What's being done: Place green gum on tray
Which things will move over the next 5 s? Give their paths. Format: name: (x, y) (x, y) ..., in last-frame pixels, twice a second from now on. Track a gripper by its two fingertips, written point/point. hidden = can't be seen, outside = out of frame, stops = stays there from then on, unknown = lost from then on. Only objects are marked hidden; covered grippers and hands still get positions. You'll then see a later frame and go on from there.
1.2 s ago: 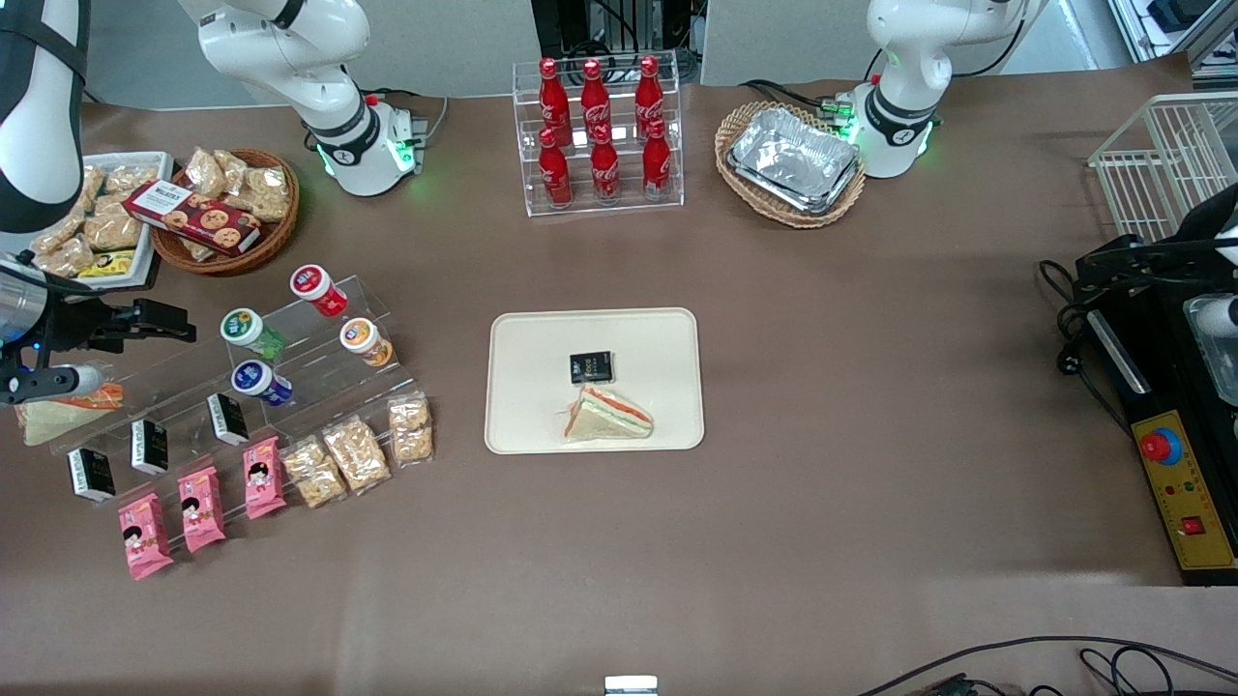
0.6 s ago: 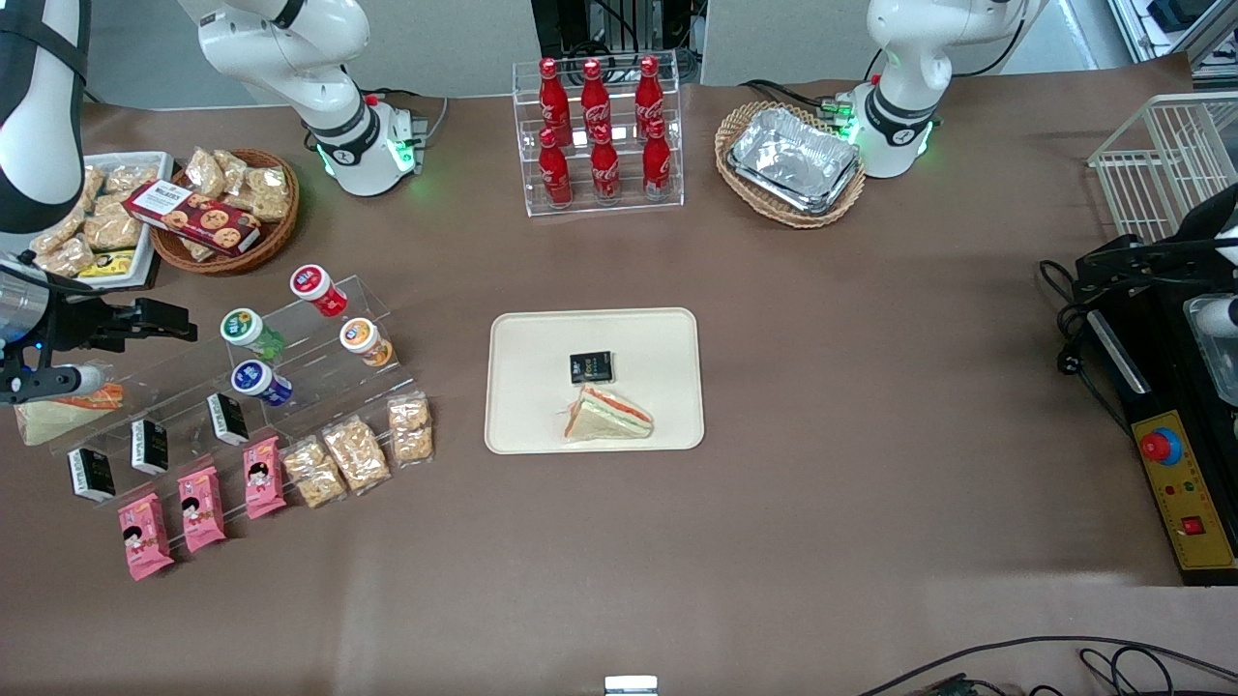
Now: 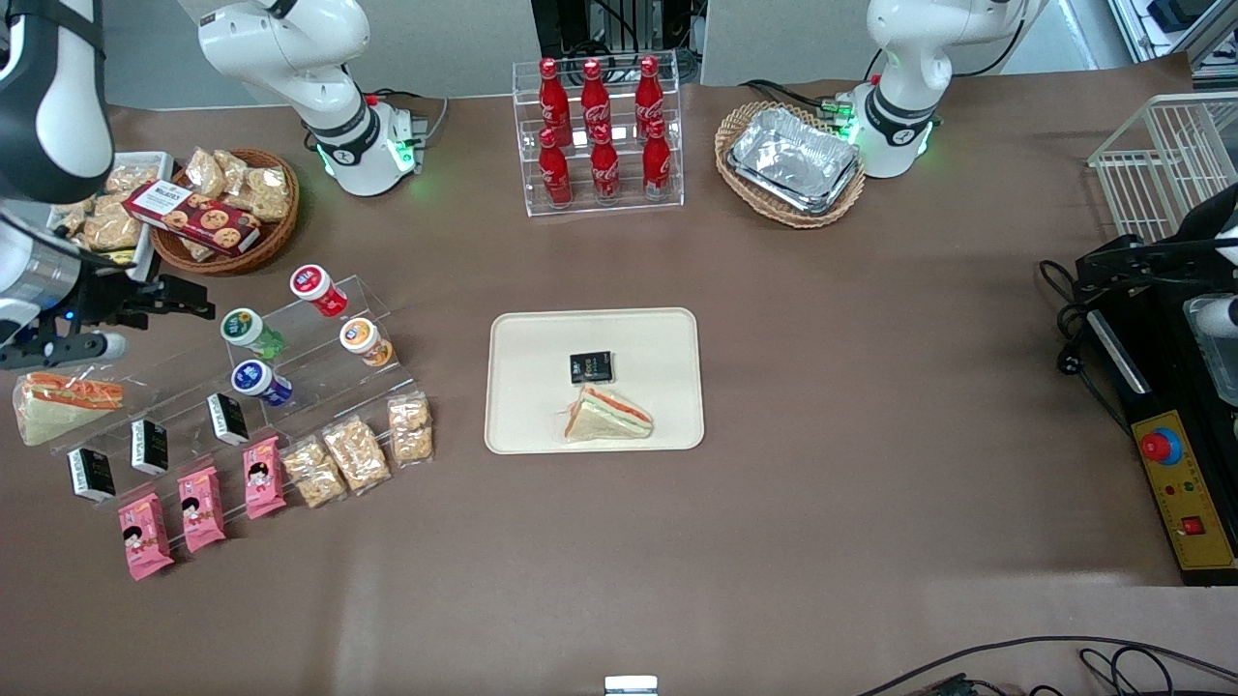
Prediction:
green gum bottle with white lid: (251, 334) (251, 334) (251, 334) (251, 334) (243, 334) (204, 319) (194, 296) (361, 312) hidden hidden hidden
gripper: (154, 324)/(214, 314) (191, 335)/(245, 326) (204, 333)/(257, 323) (222, 335)/(272, 325) (231, 339)/(263, 333) (179, 319)/(214, 311) (154, 290)/(194, 280) (356, 305)/(395, 300) (477, 323)/(512, 321) (502, 348)/(533, 346) (499, 351)/(537, 349)

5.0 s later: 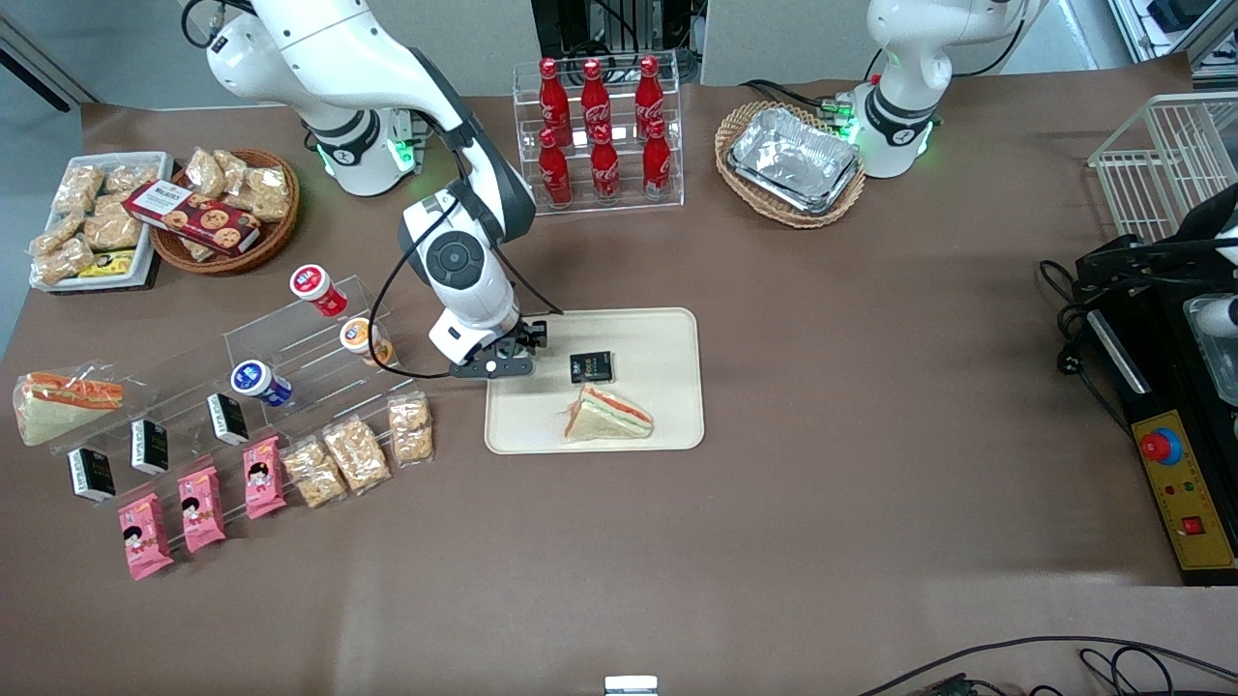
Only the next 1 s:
gripper: (501, 351)/(536, 349) (478, 358)/(528, 357) (346, 356)/(400, 353)

